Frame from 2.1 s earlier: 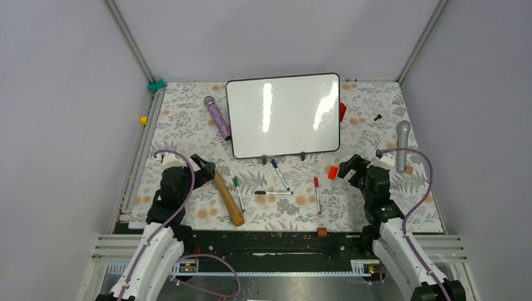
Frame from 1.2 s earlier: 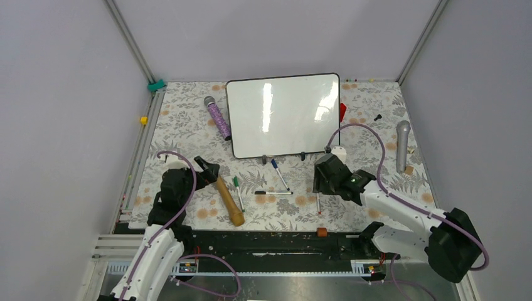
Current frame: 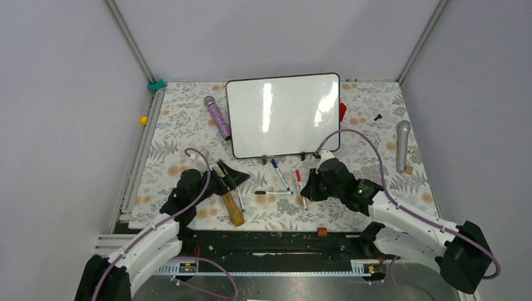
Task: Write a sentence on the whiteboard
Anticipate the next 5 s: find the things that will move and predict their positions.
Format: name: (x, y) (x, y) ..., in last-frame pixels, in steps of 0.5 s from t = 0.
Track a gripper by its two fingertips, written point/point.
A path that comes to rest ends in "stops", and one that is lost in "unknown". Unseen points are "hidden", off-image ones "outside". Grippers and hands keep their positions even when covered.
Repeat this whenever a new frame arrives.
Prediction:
red marker with white barrel: (303, 191) (284, 190) (280, 191) (276, 192) (275, 182) (273, 172) (270, 169) (268, 167) (268, 166) (272, 170) (279, 180)
red marker cap: (298, 175) (277, 174) (273, 175) (269, 177) (265, 168) (259, 160) (255, 157) (251, 155) (253, 154) (246, 153) (228, 150)
robot's left gripper: (237, 180)/(248, 174) (263, 178)/(269, 173) (270, 174)/(273, 171) (271, 174)/(272, 173) (264, 162)/(265, 161) (260, 154)/(260, 152) (253, 151)/(252, 150) (252, 151)/(252, 149) (254, 149)/(254, 148) (253, 149)/(253, 147) (227, 145)/(226, 143)
robot's right gripper: (302, 193)/(302, 193) (284, 191)/(284, 191) (277, 193)/(277, 193) (275, 192)/(275, 192) (269, 179)/(280, 176) (262, 171)/(267, 170) (264, 166)/(268, 165) (261, 162)/(263, 162) (260, 162)/(264, 162) (263, 162)/(264, 161) (276, 177)/(277, 177)

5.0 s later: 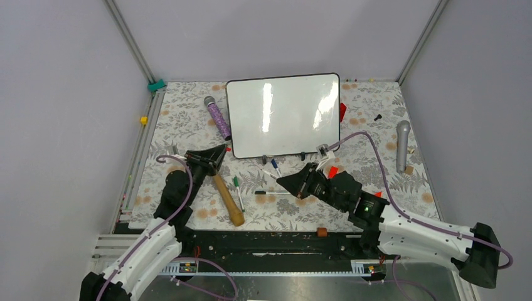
red marker with white barrel: (280, 180) (308, 188) (318, 191) (323, 191) (327, 189) (320, 174) (317, 158) (314, 142) (310, 140) (307, 144) (305, 145)
red marker cap: (226, 150) (233, 170) (246, 185) (251, 183) (255, 175) stops
robot's left gripper: (226, 146)/(226, 145) (231, 170)/(233, 169) (245, 183)/(247, 182) (237, 184)/(252, 181) (234, 184)/(254, 182) (228, 174)/(249, 176) (211, 145)/(232, 143) (207, 135)/(226, 131) (209, 130)/(224, 126) (222, 119)/(234, 118) (233, 116)/(235, 115)
robot's right gripper: (278, 179)/(279, 178) (297, 186)/(299, 186) (307, 190)/(309, 189) (310, 192)/(312, 191) (322, 191)/(324, 190) (317, 171)/(319, 171) (319, 153)/(322, 152) (306, 137)/(309, 136) (306, 137)/(308, 136) (303, 142)/(305, 141) (301, 143)/(303, 142)

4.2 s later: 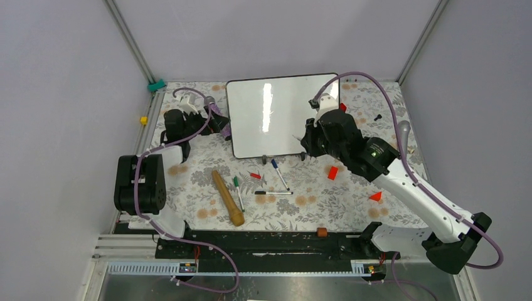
robot's left gripper: (214, 121)/(229, 119) (230, 119)/(237, 119) (233, 115)/(234, 116) (232, 111)/(232, 115) (230, 107)/(230, 112) (229, 111)/(229, 113) (229, 106)/(229, 107) (230, 104)/(230, 106) (234, 99)/(234, 102) (242, 114)/(243, 117) (242, 108)/(242, 110)

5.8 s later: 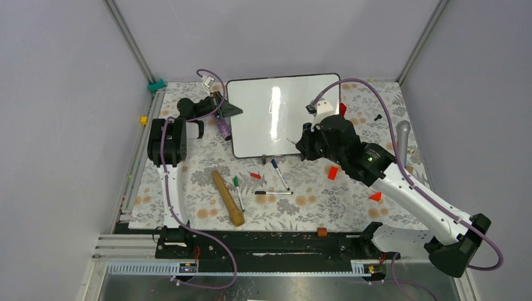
red marker with white barrel: (302, 147) (293, 137) (287, 128) (286, 123) (283, 119) (281, 116) (285, 119) (296, 115) (296, 115) (294, 117) (292, 119)
robot's left gripper: (242, 109)/(242, 110) (242, 114)/(242, 114) (242, 115)/(242, 115) (241, 116)/(241, 116) (242, 116)/(242, 116) (243, 121)/(243, 121) stops
robot's right gripper: (297, 144)/(300, 144) (287, 132)/(289, 132) (282, 126)/(285, 125) (281, 119)/(284, 119) (279, 117)/(281, 116) (277, 114)/(279, 113) (280, 117)/(282, 116) (292, 112)/(295, 111) (291, 112)/(294, 112) (284, 117)/(286, 116) (287, 118)/(290, 118)

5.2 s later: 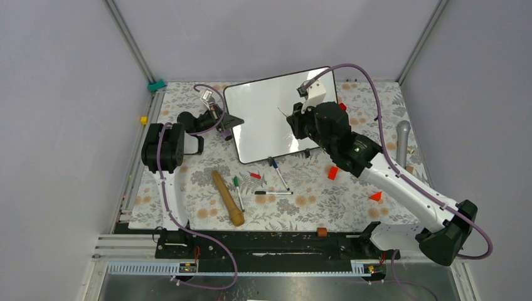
robot's right gripper: (288, 118)/(291, 117) (288, 119)/(290, 118) (289, 120)/(291, 119) (289, 123)/(291, 122) (289, 122)/(291, 121) (271, 110)/(273, 110) (255, 100)/(257, 100) (240, 99)/(242, 98) (243, 98)/(245, 97) (246, 105)/(248, 104) (244, 93)/(246, 92)

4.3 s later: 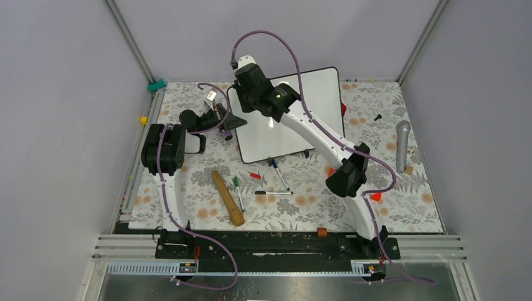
robot's right gripper: (244, 102)/(246, 101) (246, 101)/(249, 100) (243, 88)/(246, 87) (254, 83)/(256, 83) (246, 92)/(248, 91) (246, 96)/(248, 95) (246, 96)/(248, 95) (245, 97)/(247, 96) (244, 100)/(246, 100) (247, 102)/(250, 101) (251, 105)/(253, 104)

